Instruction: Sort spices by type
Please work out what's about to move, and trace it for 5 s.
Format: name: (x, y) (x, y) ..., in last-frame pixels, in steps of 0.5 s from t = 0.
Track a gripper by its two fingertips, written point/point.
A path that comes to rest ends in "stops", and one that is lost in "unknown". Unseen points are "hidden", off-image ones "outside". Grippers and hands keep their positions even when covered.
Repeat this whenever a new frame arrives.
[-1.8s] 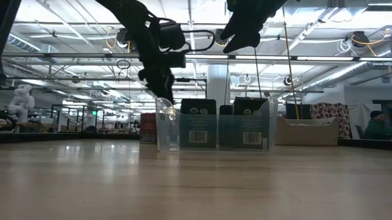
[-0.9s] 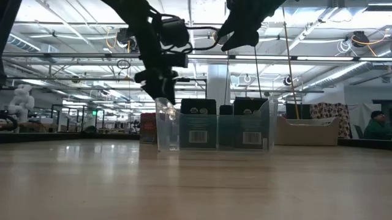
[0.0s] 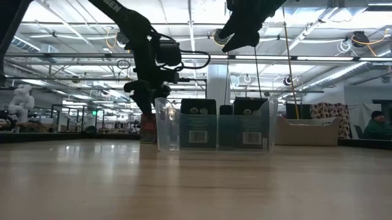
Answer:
red spice tin: (151, 128) (151, 128) (151, 128) (151, 128) (158, 118) (169, 102) (170, 99) (156, 117) (141, 134) stops
robot's left gripper: (161, 118)/(150, 120) (157, 118)/(146, 120) (157, 119)/(147, 120) (157, 119)/(149, 119) (156, 118)/(151, 119) (158, 103)/(154, 103) (181, 65)/(181, 66) (169, 74)/(169, 72) (135, 91)/(136, 87) (132, 106)/(135, 102) (137, 122)/(139, 121)
robot's right gripper: (219, 38)/(223, 50) (219, 38)/(223, 51) (219, 38)/(223, 51) (219, 38)/(223, 51) (222, 41)/(226, 54) (228, 33)/(232, 46) (239, 30)/(243, 41) (241, 33)/(245, 43) (224, 42)/(230, 53) (191, 52)/(198, 66) (191, 52)/(199, 66)

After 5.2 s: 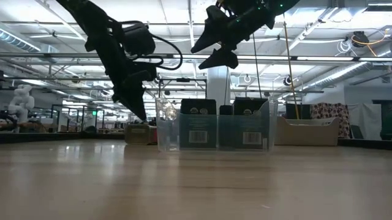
red spice tin: (141, 134) (142, 134) (142, 134) (143, 134) (143, 134) (142, 134) (142, 134) (141, 134) (139, 128) stops
robot's left gripper: (144, 120)/(144, 120) (141, 126)/(141, 126) (146, 119)/(146, 119) (146, 120)/(146, 120) (145, 125)/(145, 125) (147, 117)/(147, 117) (145, 119)/(145, 119) (145, 119)/(146, 119) (135, 135)/(136, 135) (123, 139)/(123, 139) (128, 88)/(127, 88)
robot's right gripper: (191, 51)/(198, 66) (193, 54)/(200, 68) (193, 54)/(200, 69) (194, 55)/(201, 69) (194, 55)/(201, 69) (194, 55)/(201, 69) (194, 55)/(201, 69) (194, 56)/(201, 69) (195, 56)/(202, 70) (196, 57)/(203, 71) (197, 59)/(204, 72)

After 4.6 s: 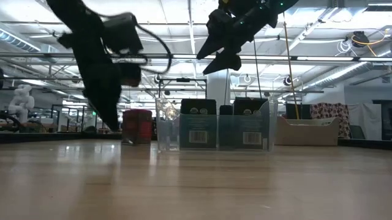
robot's left gripper: (118, 134)/(118, 133) (131, 82)/(130, 82) (130, 95)/(128, 96) (143, 98)/(136, 98) (149, 102)/(135, 102) (151, 102)/(138, 102) (151, 105)/(137, 106) (148, 107)/(130, 107) (147, 112)/(129, 112) (147, 113)/(129, 114) (145, 119)/(128, 119)

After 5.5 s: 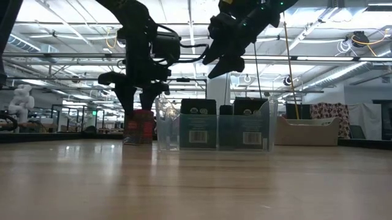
red spice tin: (138, 127) (163, 112) (187, 98) (207, 88) (208, 100) (206, 107) hidden hidden hidden hidden hidden
robot's left gripper: (145, 119)/(130, 119) (145, 112)/(133, 112) (178, 71)/(174, 73) (205, 84)/(206, 85) (205, 93)/(205, 94) (203, 101)/(204, 101) (202, 108)/(202, 108) (200, 110)/(200, 110) (199, 111)/(200, 112) (200, 111)/(201, 112) (199, 105)/(201, 106)
robot's right gripper: (202, 63)/(208, 76) (214, 64)/(219, 74) (239, 53)/(244, 60) (248, 54)/(253, 61) (251, 56)/(255, 63) (251, 56)/(255, 62) (250, 56)/(255, 62) (249, 55)/(253, 62) stops

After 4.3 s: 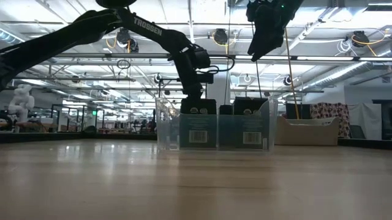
robot's left gripper: (199, 111)/(200, 112) (200, 110)/(201, 112) (196, 84)/(199, 81) (174, 30)/(175, 15) outside outside (23, 20)/outside outside outside outside outside
robot's right gripper: (248, 55)/(252, 61) (248, 55)/(252, 61) (247, 54)/(251, 61) (245, 50)/(248, 57) (240, 43)/(242, 52) (237, 31)/(241, 45) (228, 19)/(236, 35) (224, 13)/(232, 31) (238, 2)/(244, 24) (233, 3)/(244, 23) (235, 2)/(246, 23)

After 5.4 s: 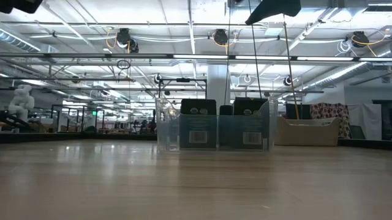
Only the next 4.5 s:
red spice tin: hidden hidden hidden hidden hidden hidden (53, 81) (64, 93) (82, 111) (101, 130)
robot's left gripper: outside outside outside outside outside outside (1, 64)/outside (161, 23)/(153, 13) (142, 40)/(132, 27) outside
robot's right gripper: (235, 2)/(246, 23) (237, 4)/(248, 24) (236, 3)/(246, 23) (236, 3)/(246, 23) (236, 2)/(247, 23) (236, 1)/(247, 23) (236, 2)/(247, 23) outside/(261, 16) (233, 0)/(239, 18) outside

